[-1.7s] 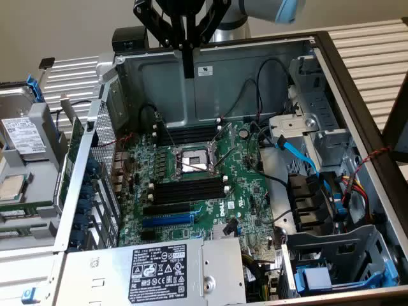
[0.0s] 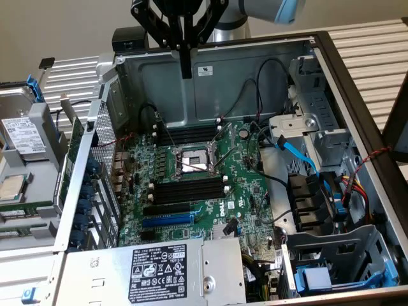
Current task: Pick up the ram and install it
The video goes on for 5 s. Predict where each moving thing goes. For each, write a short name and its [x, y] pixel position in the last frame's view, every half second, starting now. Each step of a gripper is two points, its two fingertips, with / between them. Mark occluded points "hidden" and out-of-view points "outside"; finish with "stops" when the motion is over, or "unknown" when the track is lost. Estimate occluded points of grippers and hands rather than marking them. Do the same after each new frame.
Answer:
black two-finger gripper: [185, 78]/[189, 78] [173, 80]/[177, 80] [161, 82]/[166, 82] [149, 84]/[154, 84] [137, 87]/[142, 86] [125, 89]/[130, 88] [113, 91]/[118, 90] [101, 93]/[106, 92] [85, 96]/[91, 95] [70, 98]/[75, 98] [55, 101]/[60, 100]

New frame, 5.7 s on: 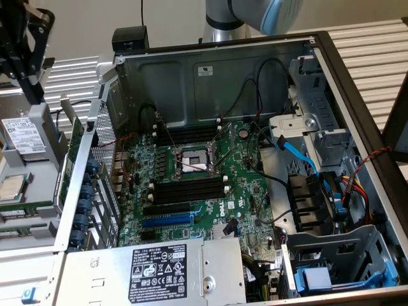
black two-finger gripper: [33, 105]/[39, 104] [17, 108]/[22, 107] [5, 112]/[6, 110] outside outside outside outside outside outside outside outside

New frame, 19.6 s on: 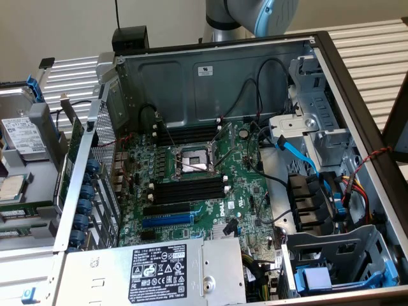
black two-finger gripper: [3, 177]/[0, 199] [5, 181]/[0, 203] [6, 191]/[0, 213] [9, 197]/[2, 219] [13, 201]/[5, 222] [14, 203]/[8, 224] [16, 206]/[11, 227] [18, 209]/[14, 230] [20, 213]/[18, 233] [24, 217]/[22, 235] [24, 217]/[23, 235]

